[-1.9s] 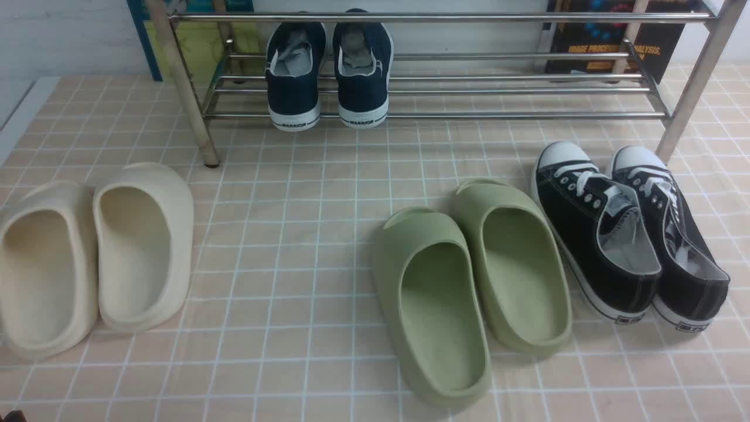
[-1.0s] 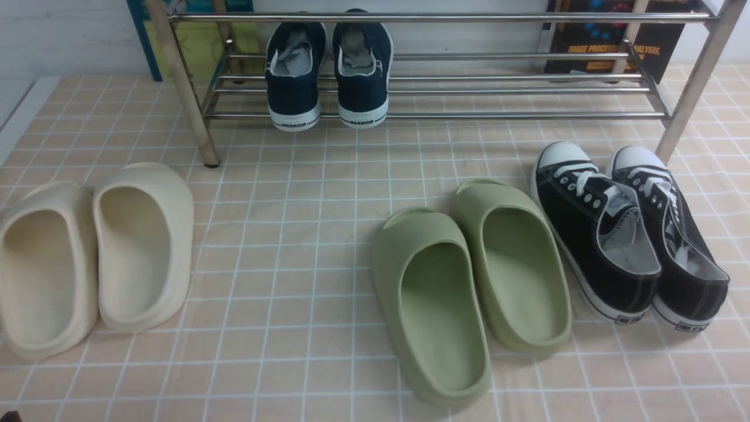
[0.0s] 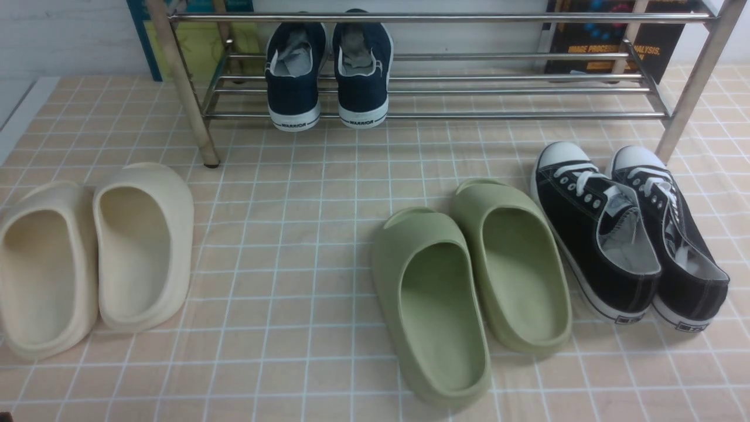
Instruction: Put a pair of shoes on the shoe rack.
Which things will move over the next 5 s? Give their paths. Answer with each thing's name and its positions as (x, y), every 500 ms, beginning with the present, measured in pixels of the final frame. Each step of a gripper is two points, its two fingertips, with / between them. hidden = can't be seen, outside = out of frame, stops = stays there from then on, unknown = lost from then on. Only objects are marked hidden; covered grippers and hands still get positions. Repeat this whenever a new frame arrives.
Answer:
black canvas sneaker: (596, 232) (596, 232) (596, 232) (596, 232) (596, 232) (596, 232) (596, 216) (591, 140) (565, 111) (539, 82) (541, 86)
robot's right gripper: outside outside outside outside outside (620, 254)/(648, 239) (587, 298)/(604, 289) (588, 202)/(590, 201) (544, 174)/(545, 173) (528, 138)/(529, 137) (519, 126)/(543, 116)

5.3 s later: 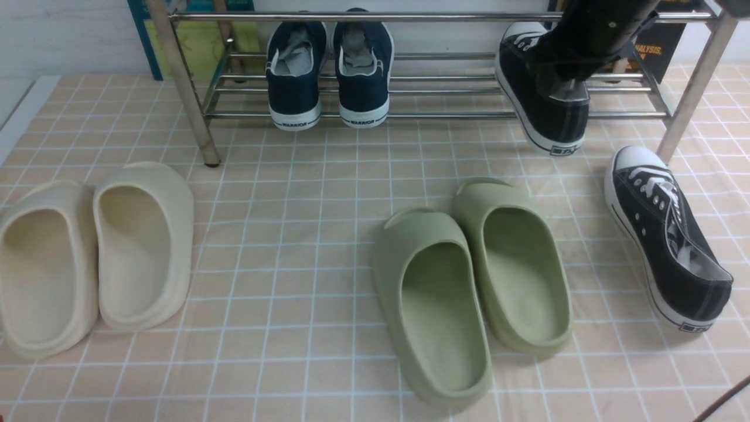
black canvas sneaker: (543, 89) (543, 89) (538, 79) (533, 71) stops
black canvas sneaker: (669, 238) (669, 238) (669, 238) (669, 238) (669, 238) (669, 238) (668, 238) (673, 212) (670, 173) (656, 152) (637, 131)
robot's right gripper: (541, 91)/(572, 79) (590, 191)/(590, 190) (547, 130)/(547, 130) (567, 125)/(572, 123) (617, 184)/(649, 170) (655, 291)/(690, 276) (643, 301)/(677, 294) (662, 279)/(664, 278) (649, 209)/(651, 208) (648, 184)/(650, 183) (627, 177)/(629, 176)

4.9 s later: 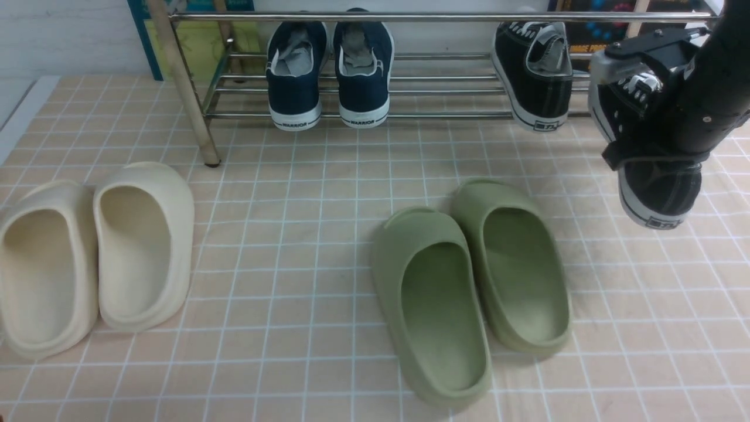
black canvas sneaker: (645, 143) (613, 94) (599, 77) (599, 77) (600, 77) stops
robot's right gripper: (633, 181)/(635, 180) (600, 125)/(601, 124) (581, 118)/(583, 117) (591, 95)/(625, 79) (638, 161)/(649, 156) (615, 143)/(615, 143) (642, 113)/(642, 113) (660, 95)/(661, 95) outside outside outside

